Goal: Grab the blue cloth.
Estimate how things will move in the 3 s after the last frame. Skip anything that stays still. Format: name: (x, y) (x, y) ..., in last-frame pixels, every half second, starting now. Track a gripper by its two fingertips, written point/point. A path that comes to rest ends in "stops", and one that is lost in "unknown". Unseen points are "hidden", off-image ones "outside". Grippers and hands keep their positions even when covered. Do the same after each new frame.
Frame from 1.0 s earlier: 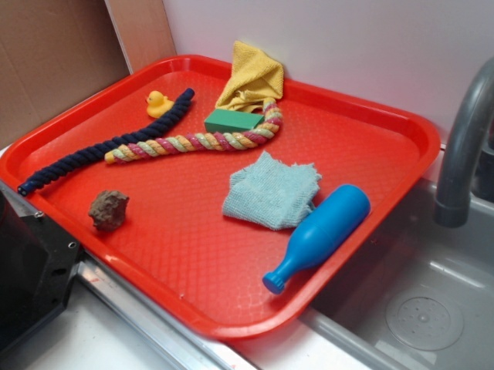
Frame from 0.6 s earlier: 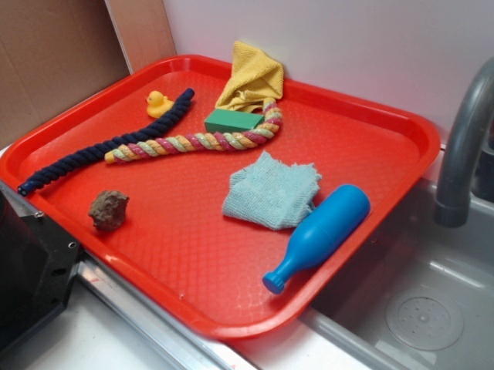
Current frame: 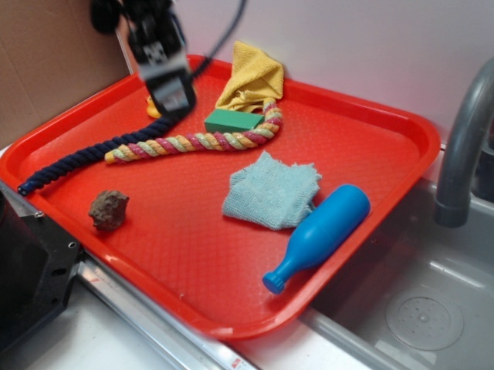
light blue cloth: (271, 192) (271, 192) (271, 192) (260, 193) (242, 195) (223, 198) (212, 199)
blue plastic bottle: (321, 234) (321, 234) (321, 234) (338, 245) (367, 263) (396, 282) (413, 293)
robot's right gripper: (186, 65)/(191, 107) (255, 149)/(241, 194) (256, 149)/(242, 194) (309, 177)/(282, 229) (332, 213)/(303, 265) (311, 207)/(294, 246) (217, 220)/(211, 238)

